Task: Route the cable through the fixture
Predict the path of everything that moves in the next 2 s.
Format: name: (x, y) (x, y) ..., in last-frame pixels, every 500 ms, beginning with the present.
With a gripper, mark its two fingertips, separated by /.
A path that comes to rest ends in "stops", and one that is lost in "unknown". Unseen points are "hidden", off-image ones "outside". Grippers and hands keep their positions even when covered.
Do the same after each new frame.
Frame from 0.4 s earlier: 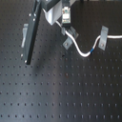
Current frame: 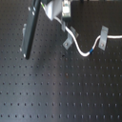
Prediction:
white cable with blue tape: (77, 45) (79, 44) (79, 45) (79, 45) (79, 48)
robot gripper: (63, 30)/(65, 29) (67, 27)/(69, 25) (67, 27)/(69, 25) (66, 28)/(68, 27) (66, 33)/(68, 31)

